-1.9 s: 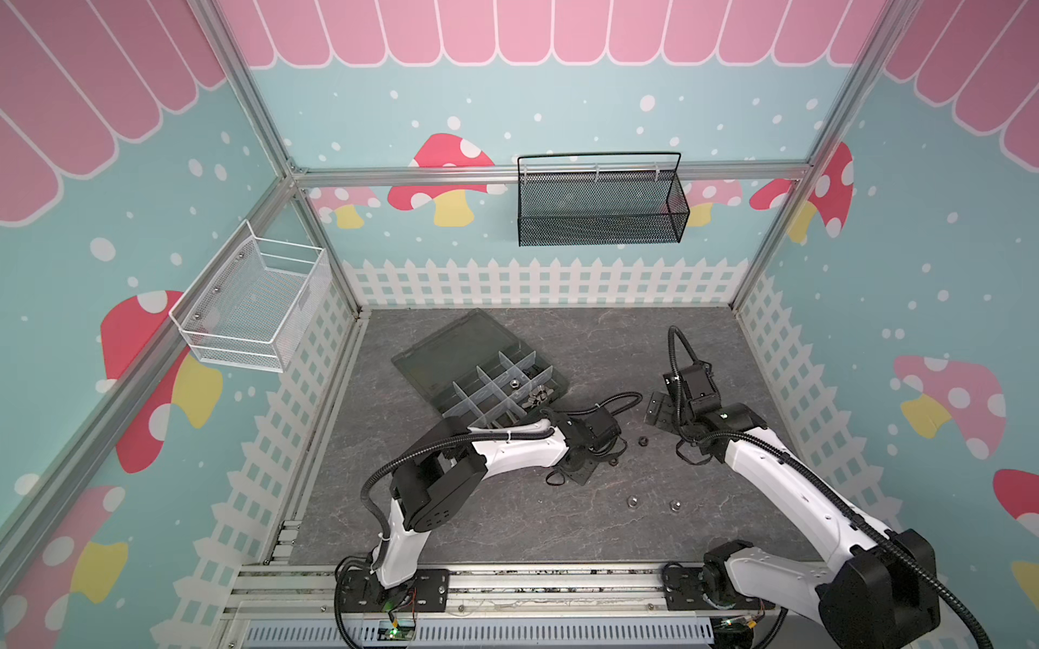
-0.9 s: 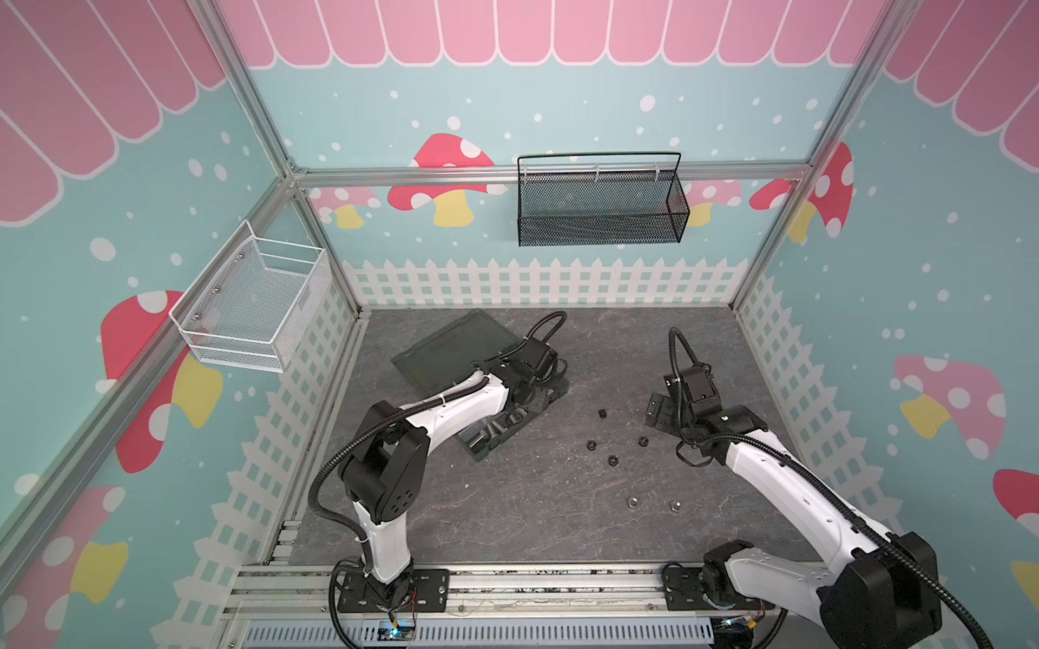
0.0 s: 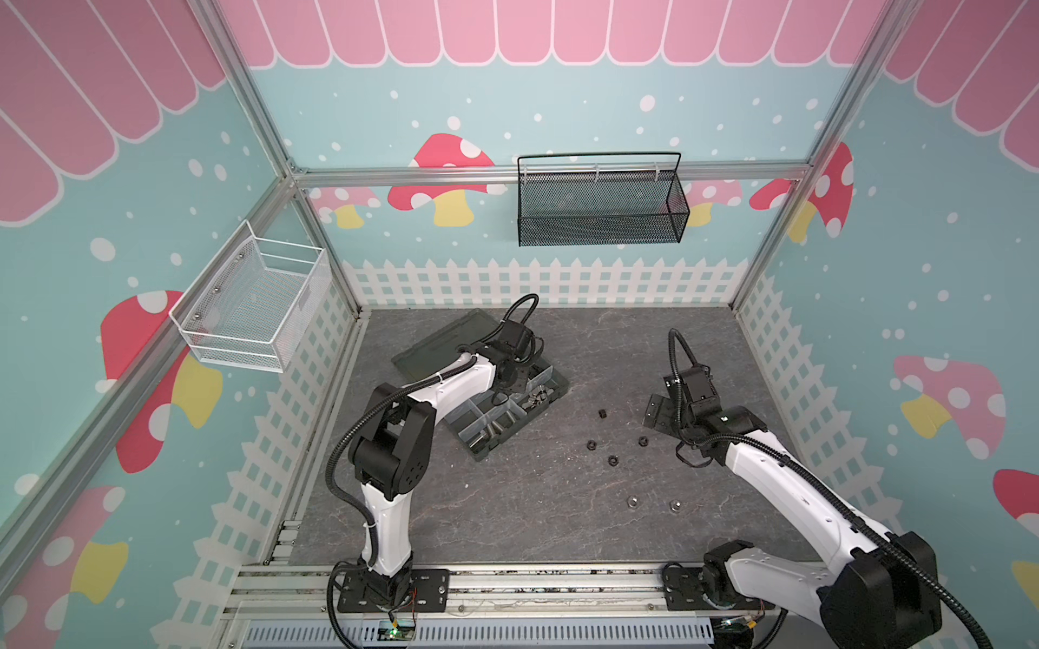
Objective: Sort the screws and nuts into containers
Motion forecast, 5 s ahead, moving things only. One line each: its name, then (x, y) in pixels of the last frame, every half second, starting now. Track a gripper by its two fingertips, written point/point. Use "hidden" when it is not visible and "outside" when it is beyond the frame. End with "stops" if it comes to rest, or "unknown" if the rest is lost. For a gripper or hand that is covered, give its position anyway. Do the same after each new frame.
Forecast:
left gripper: (507, 391)/(511, 388) (502, 394)/(515, 387) (493, 397)/(507, 387) (485, 411)/(492, 394) (490, 422)/(492, 399) stops
right gripper: (646, 423)/(653, 398) (647, 436)/(654, 411) (652, 455)/(658, 431) (655, 479)/(663, 457) (656, 490)/(669, 469) (656, 493)/(669, 475) (657, 493)/(666, 484) (653, 489)/(658, 481) (651, 486)/(656, 479) stops

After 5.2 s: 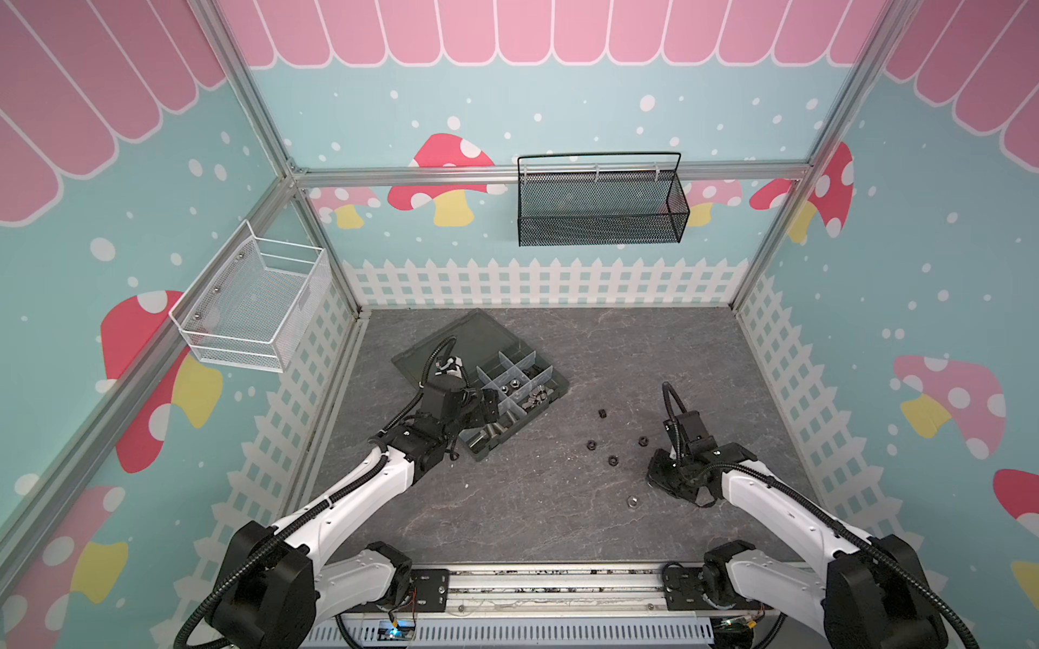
left gripper: (497, 419)/(497, 396) (497, 419)/(497, 396) (488, 423)/(486, 400) (482, 428)/(478, 404) stops
right gripper: (648, 480)/(653, 474) (628, 456)/(632, 449) (556, 404)/(558, 398) (516, 385)/(518, 380) (508, 388)/(509, 382) (511, 392)/(511, 381) (533, 402)/(532, 389) (556, 413)/(554, 397) (600, 458)/(600, 438) (615, 481)/(615, 463) (621, 496)/(621, 483)

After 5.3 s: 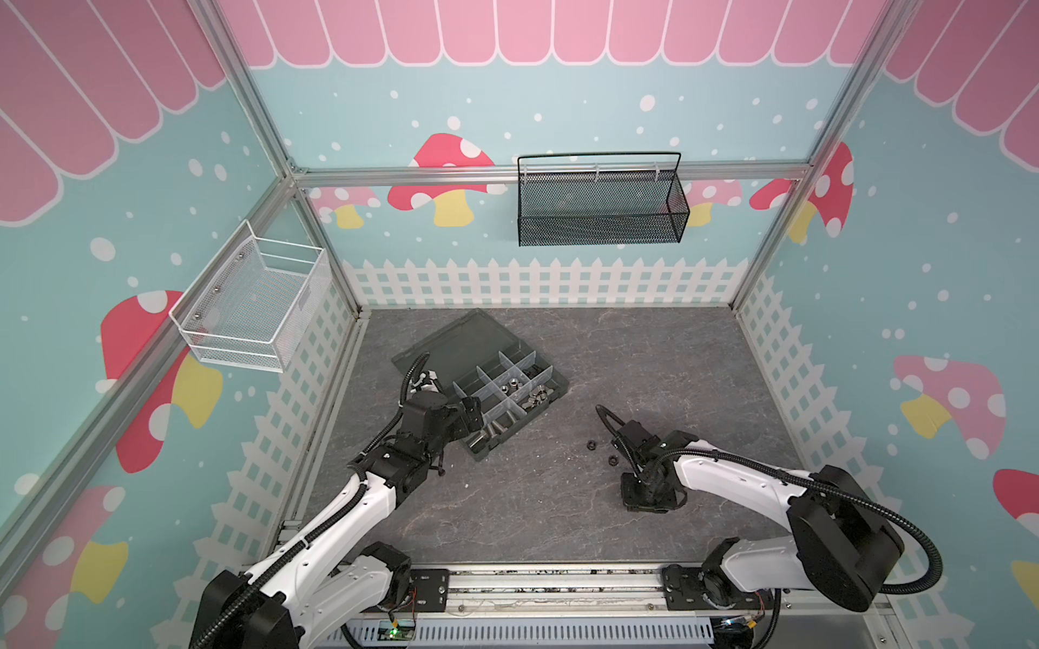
left gripper: (482, 428)/(479, 404) (483, 428)/(480, 404) (483, 428)/(480, 404) (484, 428)/(480, 404) (483, 427)/(480, 403) (482, 427)/(479, 403) (483, 427)/(480, 403) (494, 429)/(493, 406) (531, 437)/(534, 414) (578, 449)/(586, 428) (591, 459)/(604, 441)
right gripper: (625, 505)/(625, 495) (618, 489)/(618, 481) (611, 473)/(611, 466) (592, 453)/(592, 446) (556, 424)/(556, 417) (519, 395)/(519, 389) (512, 391)/(511, 380) (551, 396)/(549, 377) (599, 406)/(600, 383) (644, 419)/(654, 393) (657, 420)/(669, 394)

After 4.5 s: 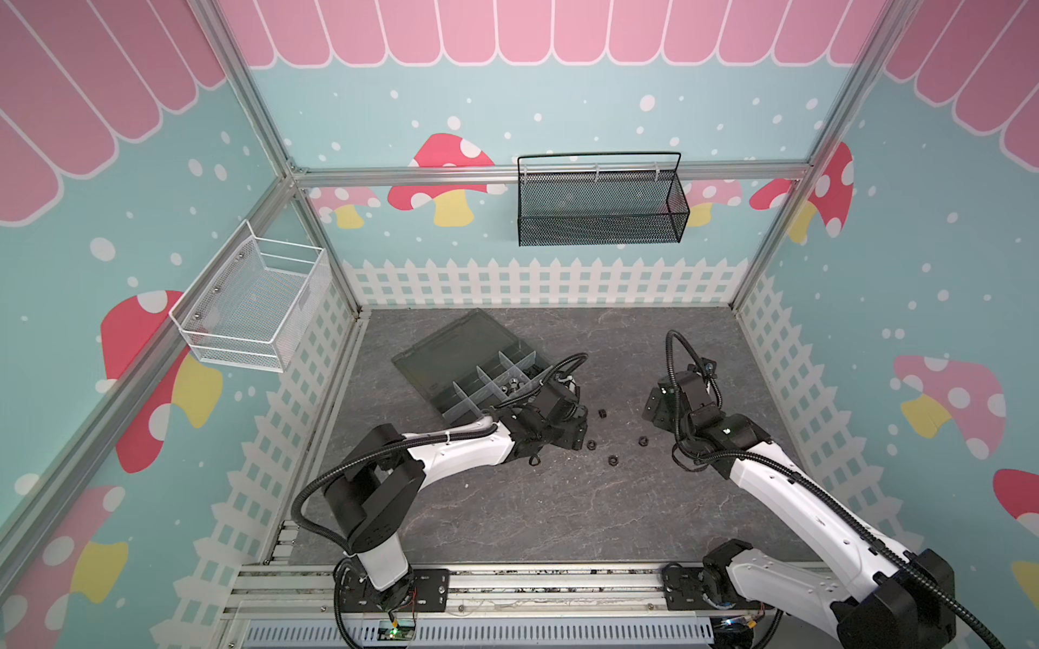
left gripper: (578, 449)/(586, 428) (591, 459)/(604, 441) (591, 460)/(603, 447) (593, 458)/(599, 451) (593, 458)/(598, 452) (582, 455)/(587, 451) (531, 429)/(536, 425) (494, 409)/(498, 406) (487, 409)/(495, 404) (483, 409)/(494, 402) (474, 413)/(484, 401)
right gripper: (644, 419)/(654, 393) (657, 420)/(669, 394) (659, 420)/(670, 394) (659, 420)/(671, 394) (660, 420)/(672, 394) (660, 420)/(671, 394) (649, 417)/(657, 391) (637, 410)/(642, 387) (627, 404)/(630, 383) (618, 407)/(619, 386) (602, 415)/(603, 396)

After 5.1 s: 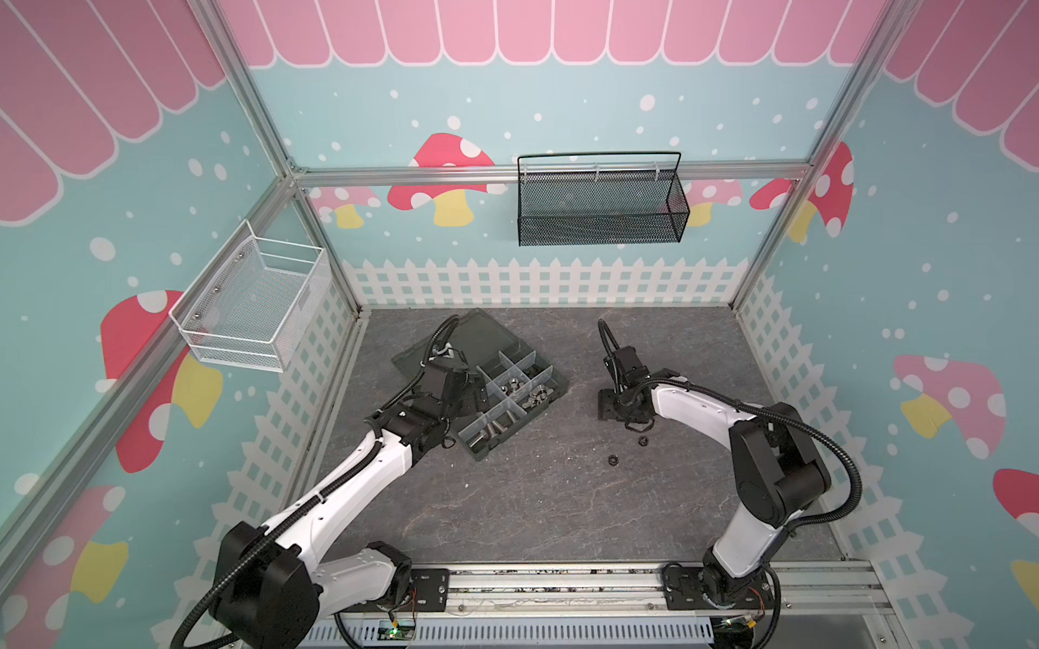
left gripper: (472, 414)/(482, 401) (460, 424)/(464, 408) (455, 431)/(456, 412) (453, 433)/(453, 414) stops
right gripper: (599, 417)/(599, 398) (593, 417)/(593, 400) (590, 416)/(590, 400) (589, 415)/(589, 405) (588, 415)/(588, 408) (588, 415)/(588, 409) (558, 406)/(558, 399) (513, 400)/(511, 393) (488, 403)/(486, 396) stops

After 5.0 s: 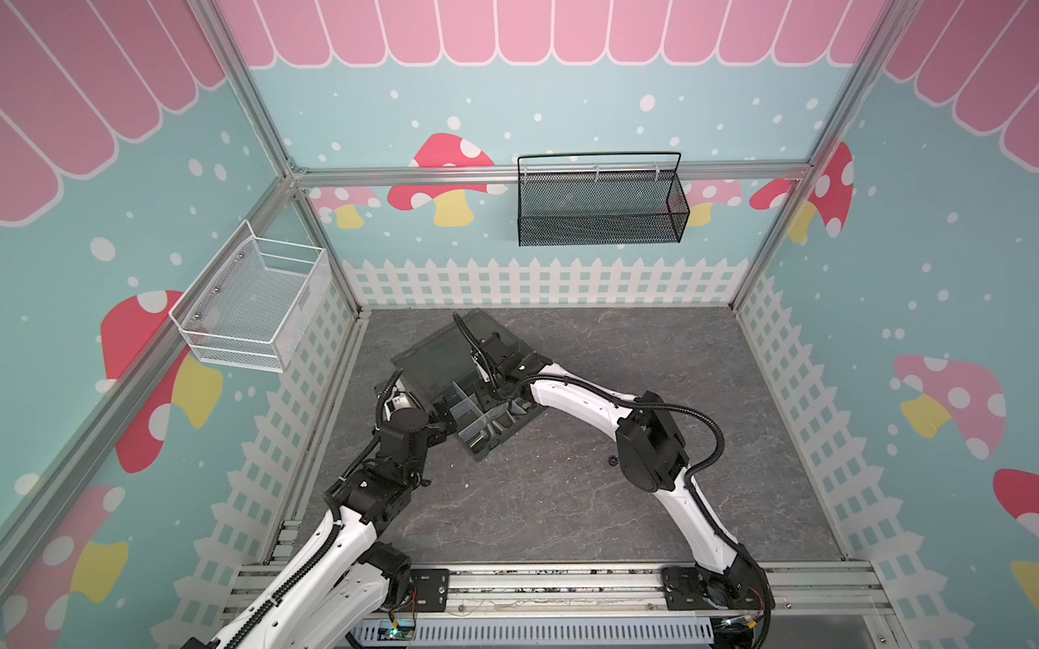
right gripper: (484, 406)/(481, 396) (514, 422)/(509, 407) (563, 451)/(558, 432) (588, 467)/(586, 447) (600, 469)/(598, 451) (602, 467)/(601, 453) (601, 463)/(600, 454) (598, 458)/(596, 452) (592, 454)/(590, 447) (550, 417)/(549, 410) (509, 407)/(507, 400)

